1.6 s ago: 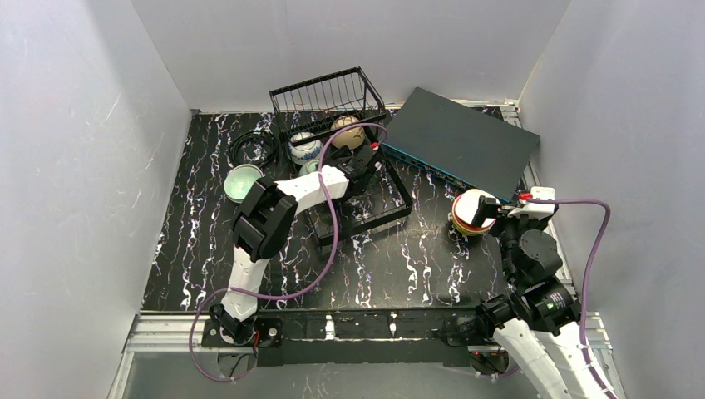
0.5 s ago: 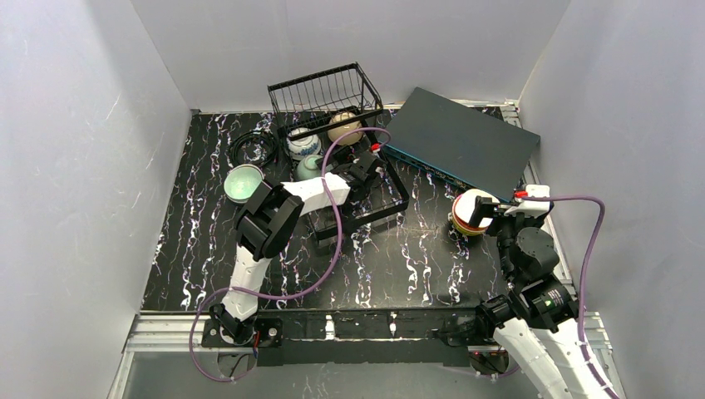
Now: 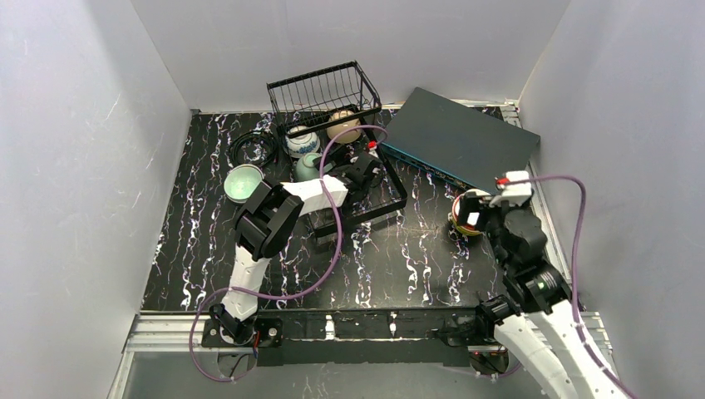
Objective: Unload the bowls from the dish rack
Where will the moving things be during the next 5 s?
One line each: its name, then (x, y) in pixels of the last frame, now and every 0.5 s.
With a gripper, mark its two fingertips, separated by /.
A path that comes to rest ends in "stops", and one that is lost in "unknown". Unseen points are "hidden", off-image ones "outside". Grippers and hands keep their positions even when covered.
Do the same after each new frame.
robot's right gripper: (460, 196)/(497, 194) (411, 191)/(437, 186) (394, 189)/(409, 185) (403, 192)/(403, 192) (404, 195)/(404, 195) (405, 196)/(405, 196) stops

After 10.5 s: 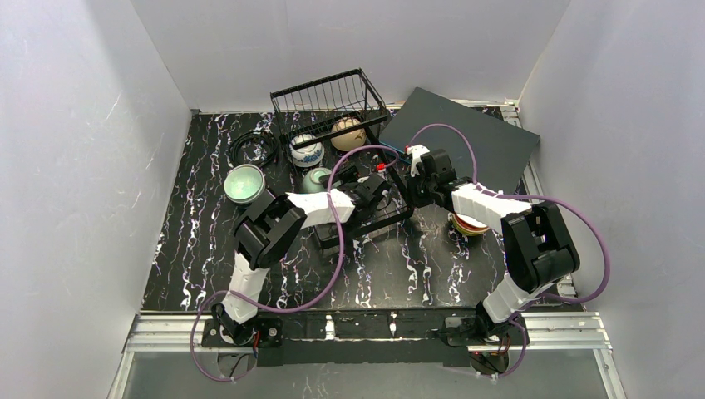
pale green bowl: (319, 182) (322, 184) (325, 183) (329, 180) hidden (342, 205) (359, 203) (367, 200) (367, 199) (368, 215) (363, 219)
robot's left gripper: (323, 180)/(332, 198) (326, 182)/(336, 200) (327, 180)/(339, 198) (326, 177)/(343, 193) (327, 176)/(350, 187) (335, 194)/(358, 198) (346, 200)/(366, 198) (353, 198)/(370, 194) (349, 195)/(364, 189) (325, 195)/(353, 193) (311, 206)/(342, 212)
robot's right gripper: (406, 200)/(407, 200) (406, 200)/(407, 200) (405, 200)/(407, 200) (390, 198)/(408, 193) (389, 185)/(414, 180) (383, 184)/(404, 185) (374, 190)/(390, 194) (367, 197)/(375, 198) (371, 197)/(371, 197) (381, 213)/(382, 213) (381, 213)/(382, 213)

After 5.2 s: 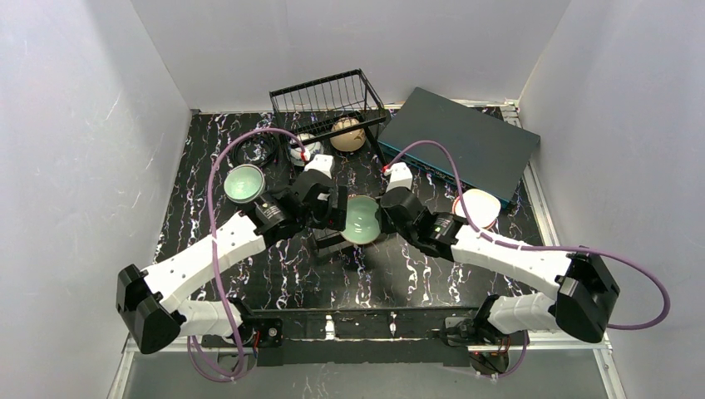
pale green bowl: (360, 219) (356, 222) (352, 225) (349, 226) (335, 223) (304, 206) (262, 205) (228, 207) (215, 203) (210, 204) (206, 204)
robot's left gripper: (313, 211)/(342, 217) (321, 215)/(340, 219) (325, 220)/(333, 221) (329, 220)/(332, 221) (316, 221)/(317, 221) (281, 206)/(282, 206) (245, 220)/(246, 220) (219, 228)/(220, 226) (206, 222)/(207, 221) stops
robot's right gripper: (378, 213)/(380, 213) (370, 217)/(372, 217) (368, 219)/(370, 218) (367, 219)/(369, 219) (361, 203)/(390, 200) (375, 205)/(408, 202) (381, 209)/(414, 204) (378, 220)/(409, 211) (380, 221)/(412, 212) stops

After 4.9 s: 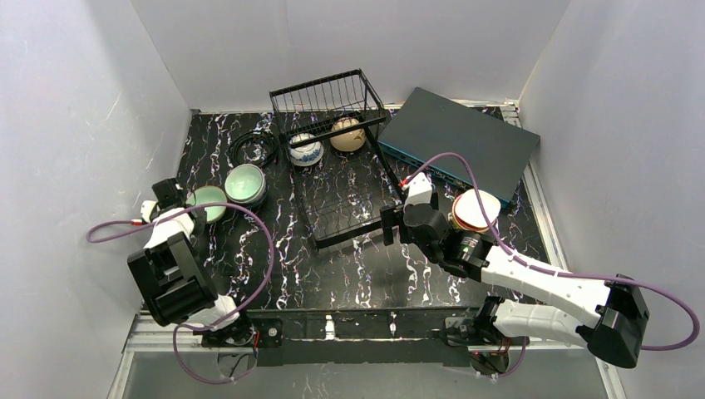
robot's left gripper: (205, 225)/(205, 224) (202, 236)/(209, 209) (190, 226)/(200, 195) (207, 209)/(227, 183) (242, 194)/(273, 183) (251, 196)/(284, 195) (257, 194)/(290, 198) (267, 194)/(299, 202) (295, 198)/(321, 220) (314, 182)/(331, 208) (322, 172)/(332, 197)
robot's right gripper: (383, 222)/(414, 212) (383, 223)/(415, 213) (382, 219)/(414, 210) (390, 200)/(422, 194) (397, 194)/(429, 188) (397, 189)/(423, 183) (399, 197)/(407, 194) (405, 206)/(405, 206) stops

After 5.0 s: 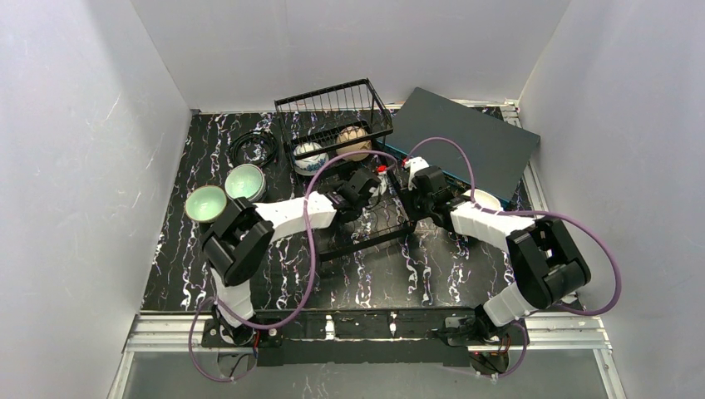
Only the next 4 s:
robot's left gripper: (322, 171)/(331, 196) (317, 156)/(324, 178) (319, 154)/(325, 176) (311, 155)/(318, 176) (309, 155)/(319, 177) (314, 147)/(322, 169) (318, 140)/(325, 161) (312, 153)/(323, 175) (311, 156)/(323, 179)

